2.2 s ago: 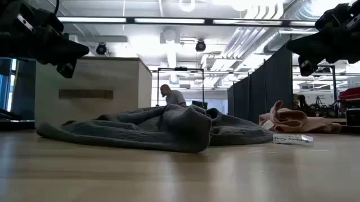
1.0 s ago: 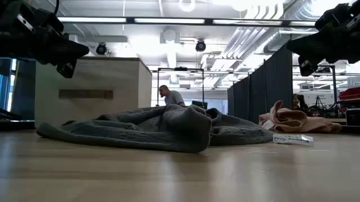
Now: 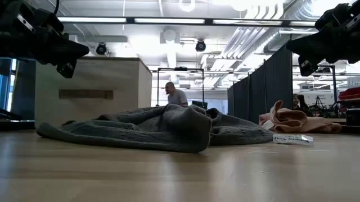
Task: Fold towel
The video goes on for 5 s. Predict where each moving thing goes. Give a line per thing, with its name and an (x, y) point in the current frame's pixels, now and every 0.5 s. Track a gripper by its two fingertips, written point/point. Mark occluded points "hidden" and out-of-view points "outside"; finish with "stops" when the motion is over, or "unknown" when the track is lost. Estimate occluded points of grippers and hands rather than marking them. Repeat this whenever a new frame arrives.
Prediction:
grey towel: (163, 129) (163, 129) (163, 129) (163, 129) (163, 129) (163, 129) (163, 129) (163, 129) (163, 129) (163, 129) (167, 114)
left gripper: (89, 51)/(88, 48) (90, 41)/(89, 39) (92, 25)/(91, 23) outside outside outside outside (178, 27)/(180, 24) (191, 58)/(208, 55) (189, 114)/(206, 103) (205, 65)/(213, 57)
right gripper: (285, 47)/(286, 44) (286, 41)/(287, 38) (287, 30)/(288, 27) outside outside outside outside outside outside outside outside

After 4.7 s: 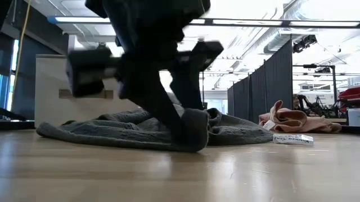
grey towel: (163, 129) (169, 103) (307, 76) (213, 105) (194, 109) (180, 119) (225, 129) (232, 132) (239, 136) (242, 139) (239, 140)
left gripper: (186, 141)/(198, 125) (218, 13)/(222, 11) outside outside (74, 22)/(82, 20) (19, 89)/(24, 87) (63, 111)/(76, 107) (70, 109)/(77, 107) (77, 105)/(81, 104) (84, 103)/(89, 101) (87, 100)/(93, 97)
right gripper: outside outside outside outside (297, 52)/(282, 54) (330, 135)/(325, 130) outside (245, 114)/(238, 110) (306, 108)/(298, 105) (314, 88)/(308, 85) (269, 77)/(265, 74)

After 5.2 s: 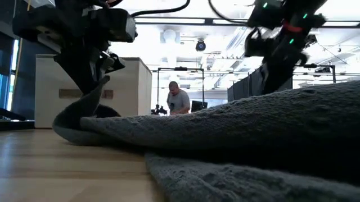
grey towel: (239, 140) (236, 142) (239, 144) (237, 143) (236, 143) (236, 143) (236, 143) (273, 65) (222, 104) (173, 70) (184, 86)
left gripper: (88, 95)/(94, 92) (85, 94)/(92, 91) (75, 101)/(85, 96) (53, 94)/(59, 91) (40, 116)/(53, 111) (42, 116)/(53, 113) (55, 99)/(60, 97) outside outside outside outside
right gripper: (264, 98)/(259, 95) (253, 123)/(243, 121) (252, 122)/(246, 121) (255, 119)/(250, 117) (256, 118)/(250, 116) (251, 112)/(246, 110) (244, 102)/(239, 100) outside outside outside outside

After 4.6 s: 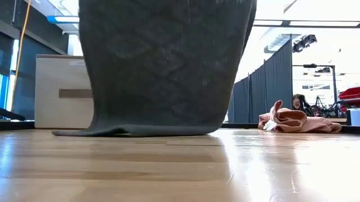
grey towel: (163, 63) (189, 92) (204, 106) (211, 109) (201, 121) (190, 132) (188, 150) (188, 154) stops
left gripper: outside outside outside (136, 2)/(139, 0) (104, 31)/(108, 27) (72, 60)/(77, 54) (14, 115)/(18, 101) (97, 93)/(101, 88) (122, 104)/(127, 101) (124, 128)/(129, 125) (126, 132)/(131, 130)
right gripper: outside outside outside outside outside outside outside (355, 95)/(350, 90) (342, 90)/(336, 85) (324, 82)/(319, 79) (330, 98)/(318, 98)

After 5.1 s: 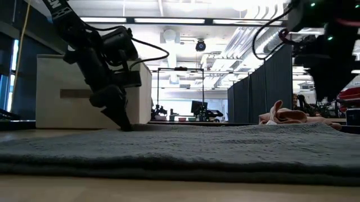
grey towel: (188, 153) (188, 155) (188, 154) (197, 131) (191, 122) (187, 134) (184, 150) (180, 154) (183, 143) (185, 135) (184, 135)
left gripper: (127, 132)/(132, 130) (126, 132)/(130, 130) (114, 131)/(119, 129) (100, 88)/(105, 85) (48, 70)/(56, 68) (18, 93)/(27, 90) (0, 117)/(9, 114) (0, 121)/(13, 117) (41, 123)/(54, 120) (65, 106)/(71, 104) (52, 114)/(58, 111)
right gripper: (332, 102)/(318, 103) (323, 126)/(309, 128) (306, 119)/(299, 118) (305, 67)/(298, 64) outside outside outside outside (340, 125)/(334, 123) (349, 113)/(343, 110) (349, 127)/(340, 124)

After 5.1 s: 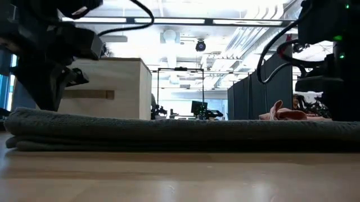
grey towel: (184, 135) (220, 128) (256, 108) (245, 116) (233, 123) (224, 129) (222, 131) (227, 132) (262, 135) (321, 138) hidden
left gripper: (49, 117)/(55, 114) (58, 138)/(65, 136) (114, 124)/(120, 121) (127, 105)/(133, 101) (141, 86)/(145, 82) (151, 82)/(155, 78) (147, 121)/(152, 116) (123, 88)/(128, 84) (76, 104)/(81, 101) (80, 104)/(86, 101) (82, 104)/(87, 101)
right gripper: (348, 132)/(338, 128) (344, 102)/(338, 100) (283, 45)/(277, 45) (281, 49)/(274, 46) (279, 54)/(271, 47) (280, 72)/(270, 63) (277, 121)/(266, 118) (237, 95)/(231, 92) (279, 126)/(270, 124) (359, 121)/(359, 118) outside

